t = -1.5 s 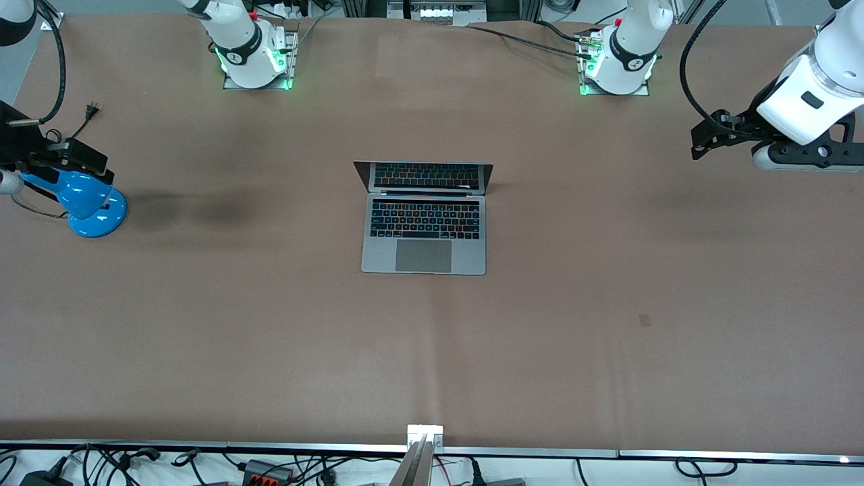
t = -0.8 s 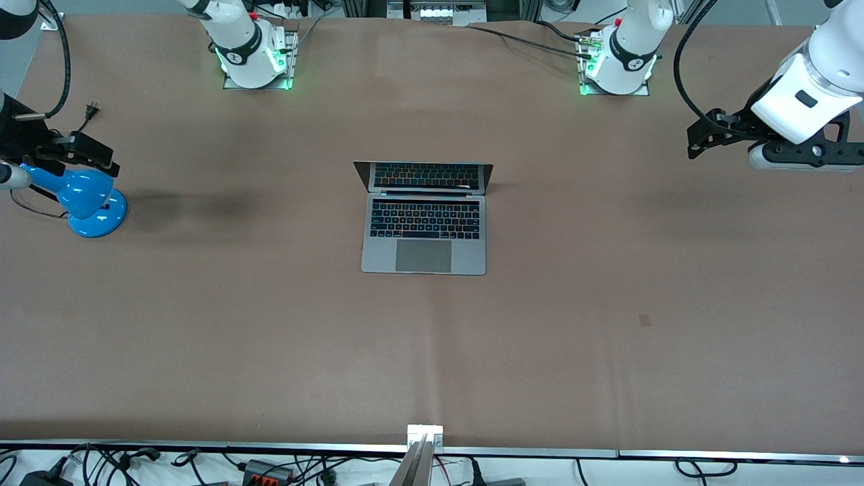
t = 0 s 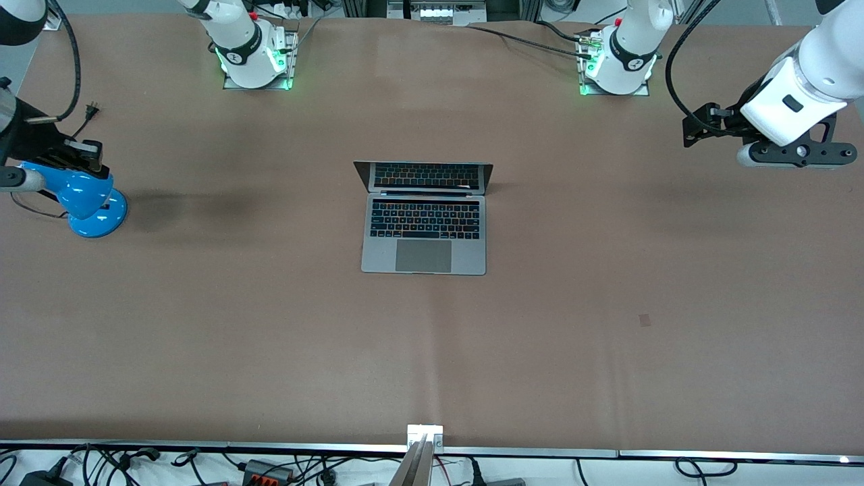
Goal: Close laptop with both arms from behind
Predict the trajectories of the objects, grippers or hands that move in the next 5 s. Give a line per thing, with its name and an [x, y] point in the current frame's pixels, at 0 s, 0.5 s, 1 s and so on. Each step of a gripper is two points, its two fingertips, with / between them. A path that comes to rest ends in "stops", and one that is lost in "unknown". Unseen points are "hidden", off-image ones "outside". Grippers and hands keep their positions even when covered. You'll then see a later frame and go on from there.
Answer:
robot's left gripper: [686, 142]/[741, 143] [680, 147]/[726, 148] [694, 145]/[699, 145] [681, 129]/[682, 129] [611, 126]/[611, 126] [516, 129]/[517, 129] [476, 125]/[476, 125] [468, 158]/[469, 158] [465, 190]/[466, 190] [464, 205]/[465, 205] [458, 226]/[459, 226]
robot's right gripper: [104, 177]/[107, 177] [148, 180]/[149, 180] [213, 177]/[214, 177] [293, 155]/[294, 155] [335, 139]/[335, 139] [362, 149]/[362, 149] [372, 155]/[373, 154] [375, 165]/[376, 165] [378, 180]/[378, 180] [383, 209]/[384, 209] [386, 231]/[386, 231]

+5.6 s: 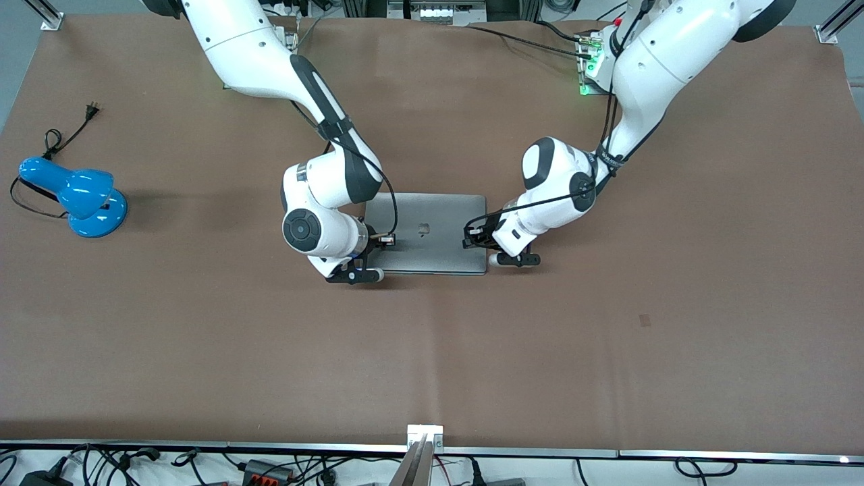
robot's left gripper: [463, 246]/[463, 246] [460, 247]/[460, 247] [460, 248]/[461, 248] [465, 239]/[465, 239] [495, 221]/[495, 221] [559, 218]/[560, 218] [589, 200]/[618, 206] [613, 188]/[666, 194] [678, 189]/[736, 193] [731, 185]/[789, 186] [732, 163]/[791, 165]
robot's right gripper: [382, 245]/[382, 245] [381, 247]/[382, 247] [380, 251]/[380, 251] [356, 252]/[357, 252] [303, 255]/[307, 255] [249, 256]/[281, 256] [167, 243]/[213, 247] [130, 244]/[180, 248] [52, 238]/[104, 243] [35, 232]/[91, 235] [55, 202]/[107, 205]

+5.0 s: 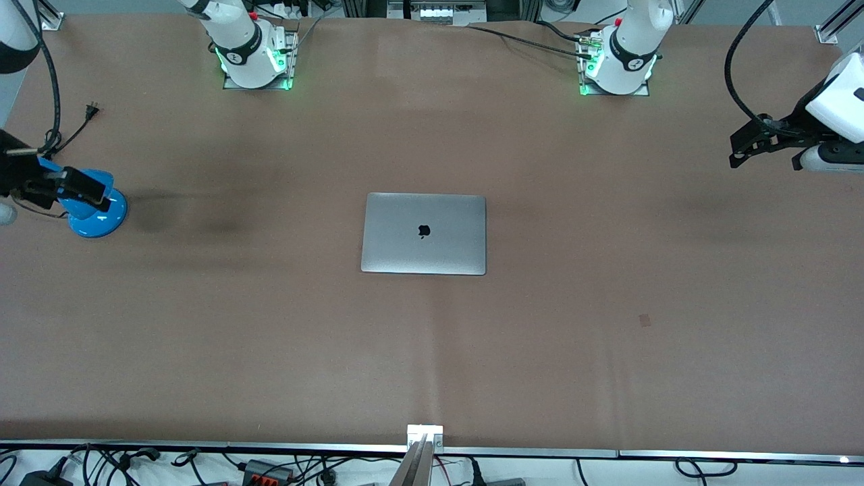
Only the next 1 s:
robot's right gripper: [53, 207]/[105, 209] [64, 172]/[115, 174] [62, 171]/[114, 172]

